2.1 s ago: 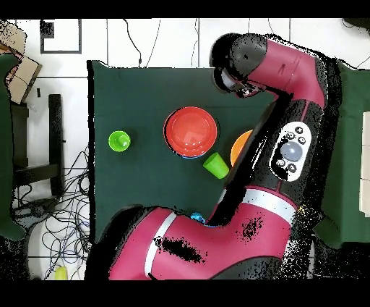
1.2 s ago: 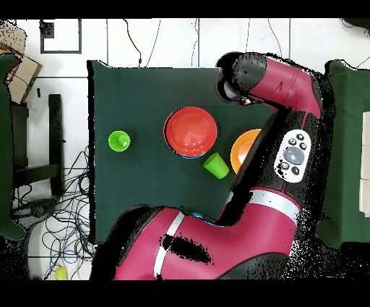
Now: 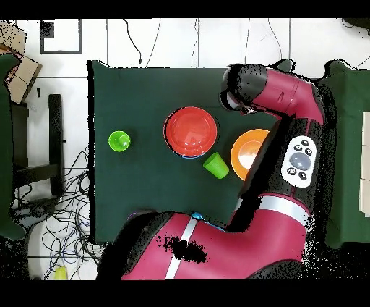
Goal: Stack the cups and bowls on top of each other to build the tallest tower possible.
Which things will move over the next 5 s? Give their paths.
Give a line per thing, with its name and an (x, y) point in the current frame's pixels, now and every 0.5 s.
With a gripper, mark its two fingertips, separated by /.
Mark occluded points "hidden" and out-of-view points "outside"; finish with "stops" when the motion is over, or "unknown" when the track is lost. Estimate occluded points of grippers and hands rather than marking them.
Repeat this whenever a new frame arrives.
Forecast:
gripper: (245, 96)/(251, 106) (243, 99)/(249, 109) (240, 101)/(246, 111) (238, 104)/(244, 114) (236, 110)/(242, 120) (238, 116)/(244, 125) (239, 120)/(245, 129) (241, 122)/(247, 131) (240, 124)/(247, 133) stops

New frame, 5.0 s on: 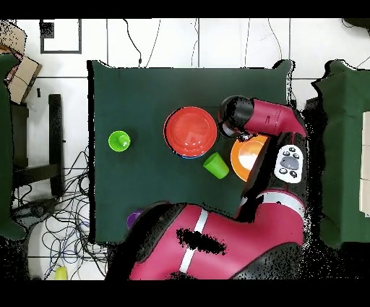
orange bowl: (258, 156) (258, 156) (258, 156) (258, 156) (258, 156) (259, 159) (260, 159) (260, 159) (260, 160) (262, 162) (264, 164)
gripper: (240, 127)/(247, 135) (244, 124)/(251, 133) (247, 125)/(253, 134) (248, 127)/(254, 136) (247, 131)/(253, 140) (244, 140)/(250, 148) (244, 140)/(250, 149) (243, 141)/(250, 149) (243, 141)/(249, 149) (244, 142)/(250, 150) (251, 147)/(251, 147)

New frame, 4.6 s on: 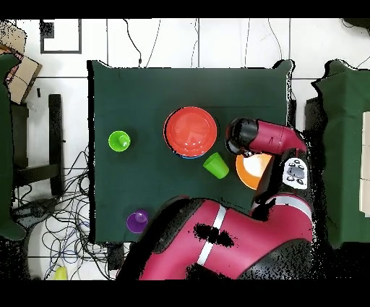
orange bowl: (262, 163) (264, 164) (265, 165) (265, 165) (265, 166) (258, 170) (263, 165) (262, 162) (265, 157) (263, 153) (261, 148)
gripper: (245, 144)/(249, 149) (251, 147)/(251, 147) (250, 147)/(250, 147) (250, 148)/(250, 148) (249, 149)/(249, 149) (247, 150)/(247, 150) (249, 146)/(249, 146) (252, 138)/(252, 138) (253, 135)/(253, 135) (251, 132)/(251, 132) (248, 127)/(248, 127)

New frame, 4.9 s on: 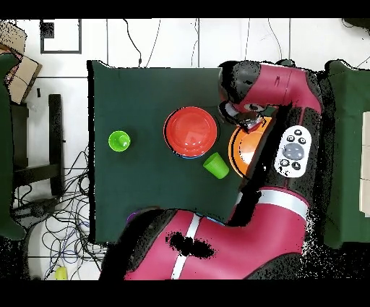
orange bowl: (262, 149) (259, 145) (258, 140) (254, 135) (250, 130) (245, 129) (244, 128) (239, 128) (236, 126) stops
gripper: (249, 128)/(249, 128) (247, 123)/(247, 123) (246, 120)/(246, 120) (241, 113)/(241, 113) (235, 109)/(235, 109) (232, 107)/(232, 107) (228, 107)/(228, 107) (221, 106)/(221, 106) (218, 105)/(218, 105) stops

